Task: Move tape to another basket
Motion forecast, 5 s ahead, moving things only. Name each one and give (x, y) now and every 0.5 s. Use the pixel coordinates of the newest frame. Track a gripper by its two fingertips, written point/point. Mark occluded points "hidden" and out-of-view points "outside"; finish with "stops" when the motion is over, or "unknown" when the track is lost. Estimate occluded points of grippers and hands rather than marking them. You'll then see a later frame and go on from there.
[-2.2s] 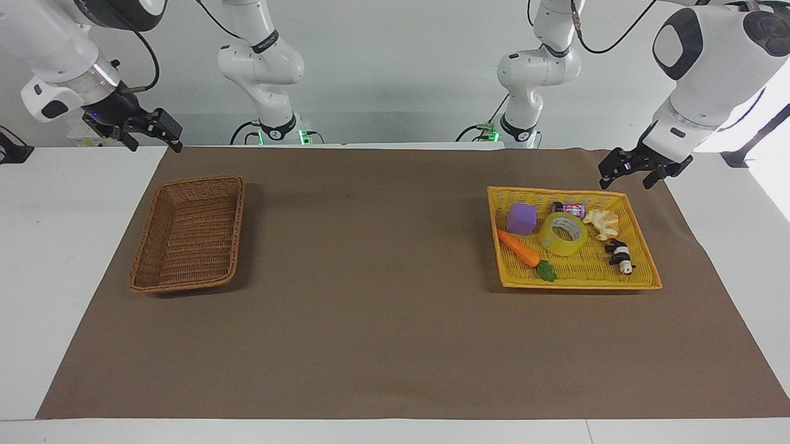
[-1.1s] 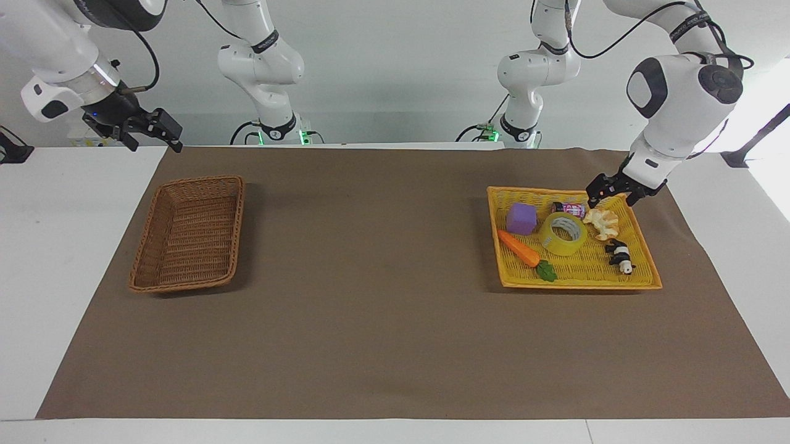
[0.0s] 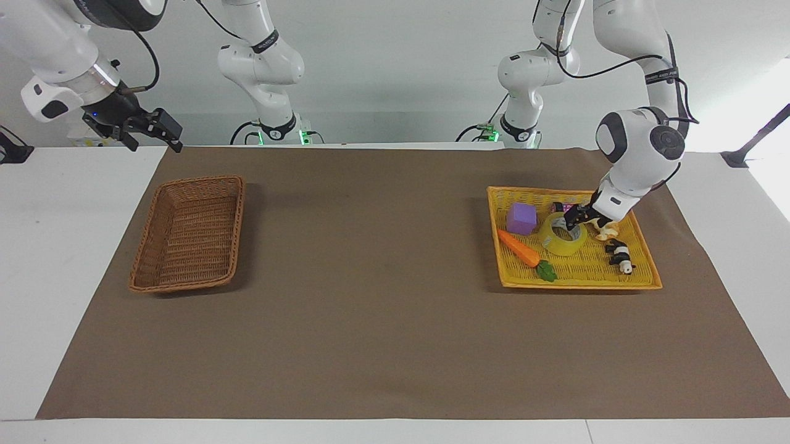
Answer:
yellow tape roll: (563, 233) (563, 233) (562, 232) (565, 230) (570, 233) (482, 218) (419, 200) (403, 192) stops
robot's left gripper: (571, 229)/(600, 226) (567, 230)/(588, 228) (567, 233)/(579, 232) (574, 234)/(581, 233) (575, 238)/(582, 238) (486, 226)/(493, 226) (427, 207)/(435, 208) (413, 201)/(421, 203) stops
robot's right gripper: (136, 147)/(177, 148) (136, 147)/(177, 148) (136, 147)/(177, 148) (136, 147)/(177, 148) (136, 147)/(177, 148) (158, 152)/(198, 147) (199, 162)/(232, 145) (263, 178)/(281, 152) (332, 188)/(350, 162) (356, 185)/(376, 161) (372, 186)/(394, 162)

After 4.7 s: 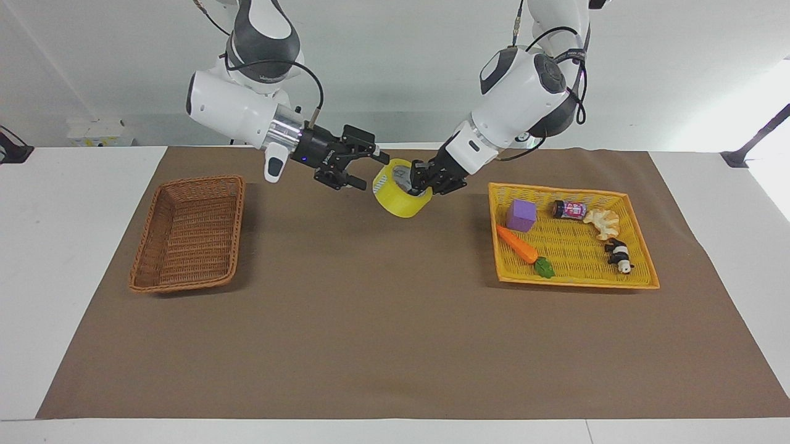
yellow tape roll: (401, 189) (401, 189) (401, 189) (401, 189) (403, 188) (406, 187) (407, 186) (406, 187) (402, 191) (342, 201) (259, 212)
robot's left gripper: (412, 198)/(419, 200) (411, 198)/(419, 199) (411, 198)/(419, 199) (411, 198)/(419, 199) (412, 197)/(419, 199) (414, 197)/(421, 199) (414, 176)/(432, 181) (441, 165)/(473, 172) (528, 197)/(560, 194) (597, 200)/(633, 198) (616, 196)/(652, 194)
robot's right gripper: (366, 185)/(388, 161) (372, 185)/(393, 163) (374, 186)/(394, 164) (376, 185)/(394, 165) (382, 184)/(399, 166) (385, 185)/(398, 171) (387, 184)/(400, 170) (387, 186)/(400, 172) (386, 186)/(400, 172) (322, 200)/(335, 187) (227, 211)/(234, 201)

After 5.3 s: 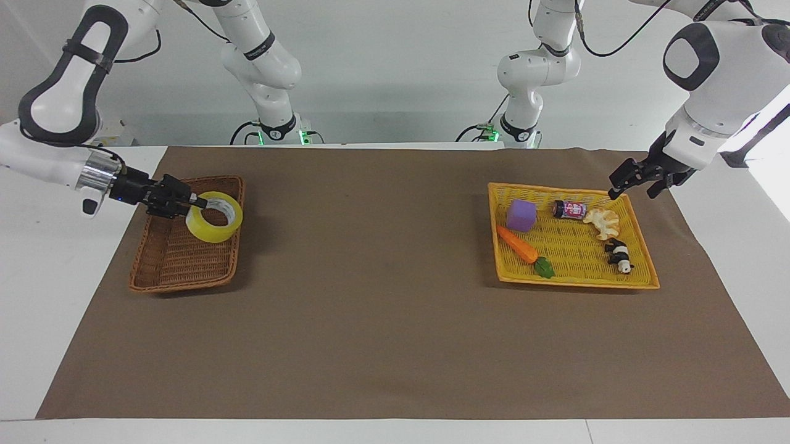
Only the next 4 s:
yellow tape roll: (214, 217) (197, 219) (202, 219) (205, 221) (202, 224) stops
robot's left gripper: (615, 196)/(651, 194) (616, 195)/(652, 193) (618, 196)/(654, 194) (627, 189)/(663, 186) (626, 187)/(661, 184) (622, 188)/(658, 185) (623, 187)/(659, 184) (619, 181)/(657, 177) (598, 178)/(640, 176)
robot's right gripper: (201, 214)/(208, 205) (183, 219)/(190, 209) (188, 219)/(195, 208) (191, 220)/(198, 209) (180, 224)/(193, 205) (157, 226)/(181, 205) (156, 208)/(192, 193) (153, 176)/(195, 169) (147, 156)/(191, 153)

